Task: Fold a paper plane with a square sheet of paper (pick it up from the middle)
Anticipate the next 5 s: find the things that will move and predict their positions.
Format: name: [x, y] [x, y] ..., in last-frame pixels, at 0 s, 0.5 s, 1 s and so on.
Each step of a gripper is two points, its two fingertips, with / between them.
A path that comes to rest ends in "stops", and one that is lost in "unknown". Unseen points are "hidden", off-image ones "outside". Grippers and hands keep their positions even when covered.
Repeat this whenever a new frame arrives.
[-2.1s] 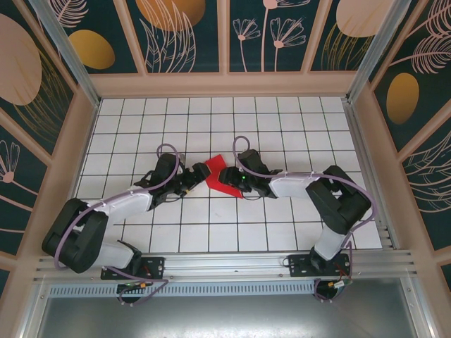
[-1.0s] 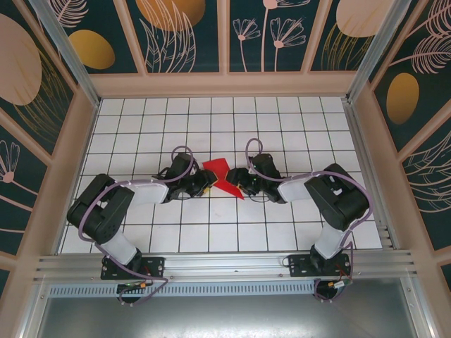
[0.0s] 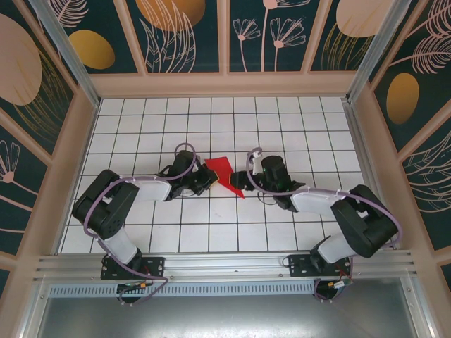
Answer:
robot's left gripper: [217, 179]/[218, 179] [218, 178]/[219, 177] [218, 179]/[219, 178] [218, 178]/[219, 177] [209, 175]/[214, 169] [202, 179]/[207, 173] [206, 180]/[210, 175] [210, 181]/[213, 177] [215, 181]/[218, 178] stops
robot's right gripper: [230, 176]/[241, 174] [225, 189]/[236, 179] [226, 189]/[235, 179] [227, 185]/[231, 181] [225, 185]/[226, 184] [223, 186]/[224, 185] stops

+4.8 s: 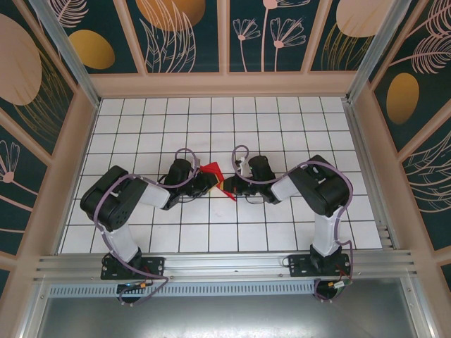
robot's right gripper: [221, 186]/[221, 187] [219, 186]/[221, 186] [219, 186]/[222, 187] [220, 186]/[223, 187] [223, 187]/[226, 188] [226, 188]/[230, 189] [227, 190]/[229, 190] [227, 190]/[228, 190] [227, 190]/[228, 190] [227, 192]/[230, 193] [230, 196]/[231, 196]

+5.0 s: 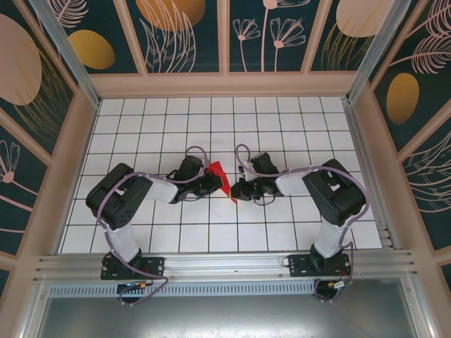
robot's right gripper: [230, 196]/[231, 196] [232, 197]/[234, 197] [234, 198]/[236, 198] [228, 190]/[228, 190] [227, 192]/[227, 192] [230, 195]/[230, 195] [233, 200]/[233, 200] [239, 205]/[240, 205] [229, 191]/[229, 191] stops

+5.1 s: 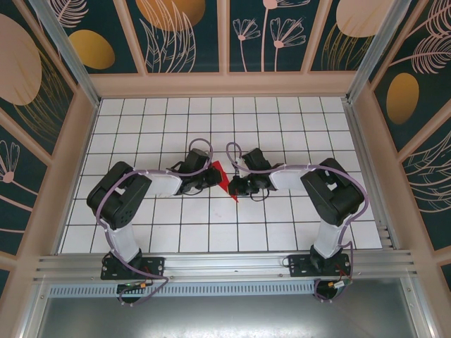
robot's left gripper: [217, 178]/[220, 177] [214, 177]/[216, 176] [203, 169]/[206, 168] [197, 166]/[200, 165] [197, 165]/[198, 164] [215, 174]/[216, 174] [214, 176]/[214, 176] [213, 176]/[214, 176] [213, 176]/[214, 175] [209, 169]/[218, 165] [206, 172]/[223, 167]
robot's right gripper: [229, 192]/[230, 192] [230, 192]/[230, 192] [230, 192]/[230, 192] [230, 192]/[230, 192] [230, 192]/[230, 192] [229, 193]/[229, 193] [222, 186]/[222, 186] [224, 191]/[224, 191] [233, 207]/[233, 207] [239, 177]/[250, 177] [250, 166]/[268, 168]

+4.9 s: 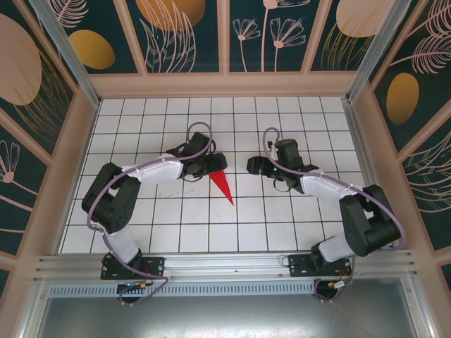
red folded paper plane: [220, 179] [218, 181] [214, 183] [214, 183] [213, 183] [213, 181] [240, 160] [228, 182] [225, 183] stops
robot's left gripper: [206, 170]/[222, 164] [206, 180]/[221, 175] [201, 183]/[214, 177] [196, 186]/[208, 181] [196, 187]/[203, 183] [203, 177]/[203, 177] [229, 156]/[229, 156] [220, 179]/[220, 179] [214, 181]/[215, 180] stops
robot's right gripper: [250, 164]/[267, 166] [251, 168]/[269, 170] [249, 173]/[266, 175] [249, 174]/[265, 177] [249, 175]/[265, 177] [250, 174]/[265, 177] [257, 156]/[272, 159] [244, 175]/[255, 176] [225, 183]/[233, 182] [224, 185]/[233, 184] [220, 189]/[231, 188]

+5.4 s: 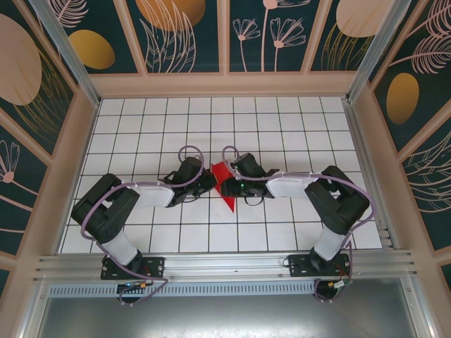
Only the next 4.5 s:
red folded paper plane: [225, 184] [234, 172] [243, 159] [245, 156] [245, 152] [246, 144] stops
robot's left gripper: [215, 180]/[215, 180] [210, 180]/[214, 178] [192, 180]/[209, 172] [189, 181]/[209, 172] [187, 182]/[208, 173] [178, 177]/[199, 168] [157, 153]/[181, 145] [113, 156]/[137, 143] [106, 170]/[130, 158] [117, 158]/[142, 152]
robot's right gripper: [223, 191]/[232, 191] [230, 186]/[231, 186] [247, 166]/[248, 166] [247, 162]/[249, 162] [247, 160]/[248, 160] [247, 150]/[249, 150] [243, 134]/[253, 135] [299, 121]/[323, 131] [321, 152]/[344, 163] [307, 151]/[331, 156]

